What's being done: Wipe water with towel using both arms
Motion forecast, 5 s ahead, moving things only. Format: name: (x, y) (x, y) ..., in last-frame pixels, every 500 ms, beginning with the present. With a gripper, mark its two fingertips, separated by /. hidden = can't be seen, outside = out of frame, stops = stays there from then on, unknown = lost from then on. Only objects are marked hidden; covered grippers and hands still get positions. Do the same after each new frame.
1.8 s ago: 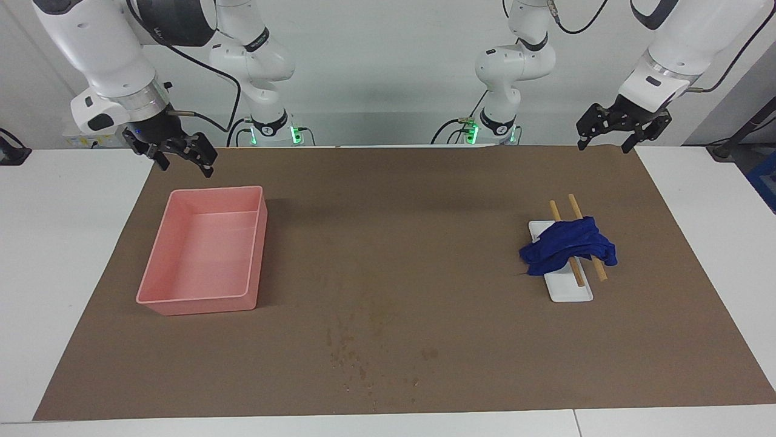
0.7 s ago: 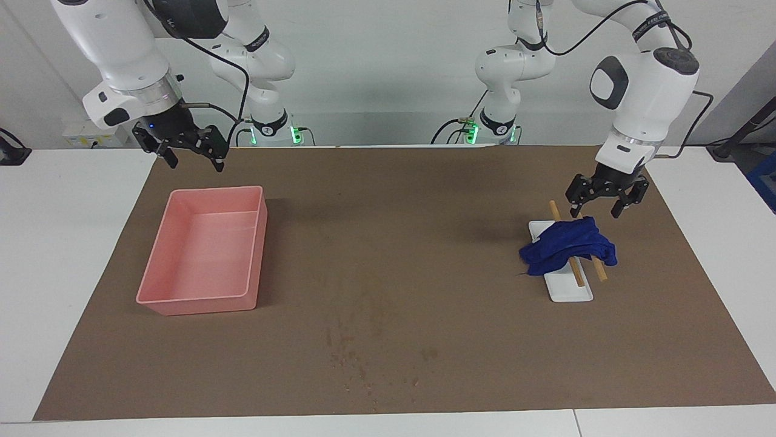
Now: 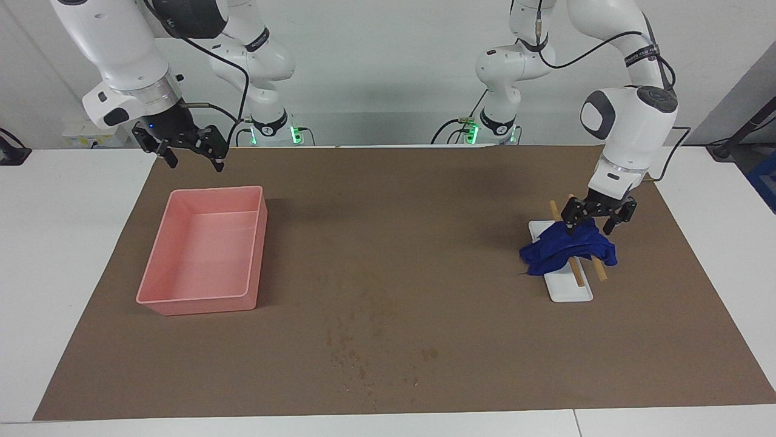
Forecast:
blue towel: (567, 245) (567, 246) (571, 245) (567, 232) (540, 217) (487, 202) (458, 192) (439, 180) (410, 181) (386, 169) (376, 162)
robot's left gripper: (570, 230)/(605, 229) (579, 234)/(594, 232) (589, 232)/(595, 231) (595, 217)/(600, 216) (556, 204)/(557, 201) (517, 192)/(514, 187) (483, 179)/(480, 173) (465, 168)/(462, 162) (438, 167)/(435, 162) (409, 155)/(406, 149) (395, 143)/(392, 137)
robot's right gripper: (176, 163)/(219, 167) (174, 163)/(218, 167) (174, 163)/(218, 167) (174, 163)/(218, 167) (174, 163)/(218, 167) (174, 163)/(218, 167) (167, 160)/(209, 165) (224, 158)/(259, 168) (309, 153)/(326, 172) (357, 147)/(366, 171) (371, 150)/(375, 174)

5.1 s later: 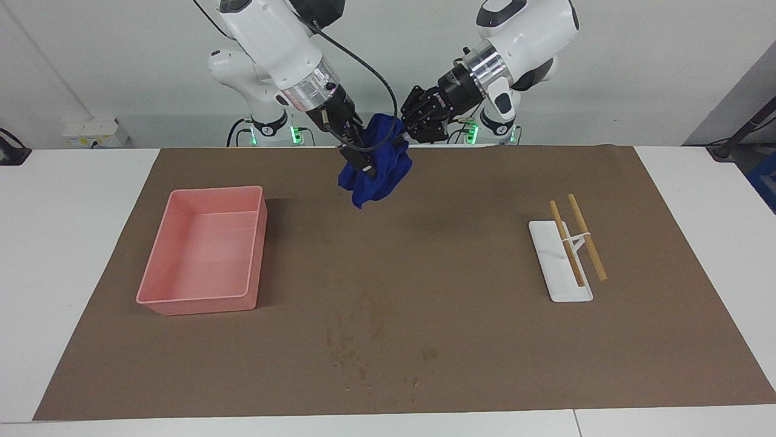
blue towel: (375, 161) (375, 164) (373, 165) (356, 204) (352, 255) (350, 322) (350, 338) (340, 296) (326, 250) (318, 218) (274, 183)
robot's left gripper: (395, 143)/(392, 137) (391, 140)/(388, 135) (390, 142)/(387, 136) (426, 161)/(411, 138) (484, 180)/(475, 163) (515, 177)/(528, 165) (536, 174)/(565, 166) (559, 170)/(598, 168) (563, 173)/(604, 172) stops
robot's right gripper: (372, 152)/(376, 173) (374, 161)/(375, 167) (370, 165)/(371, 170) (353, 201)/(354, 205) (349, 273)/(352, 276) (346, 329)/(349, 331) (348, 333)/(351, 335) (334, 288)/(338, 290) (318, 233)/(322, 236) (310, 196)/(313, 199) (270, 170)/(275, 173)

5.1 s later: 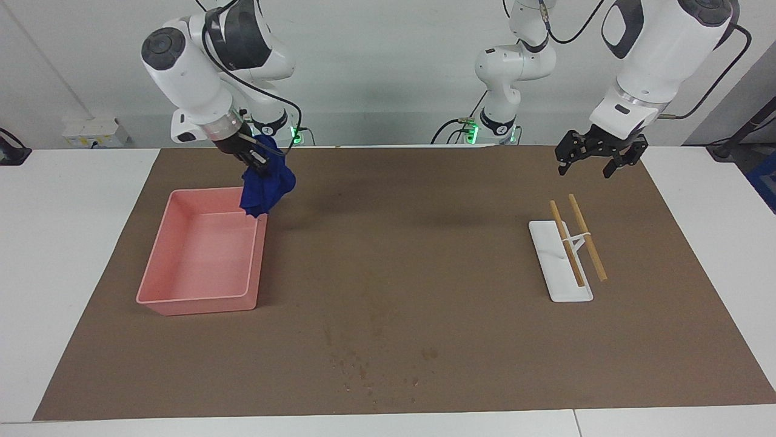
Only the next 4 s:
blue towel: (267, 177) (234, 187) (223, 208) (218, 224) (222, 239) stops
robot's right gripper: (260, 170)/(265, 172) (217, 186)/(222, 187) (212, 208)/(218, 209) (206, 222)/(214, 223) (170, 206)/(207, 209) (163, 170)/(210, 171) (172, 150)/(218, 153) stops

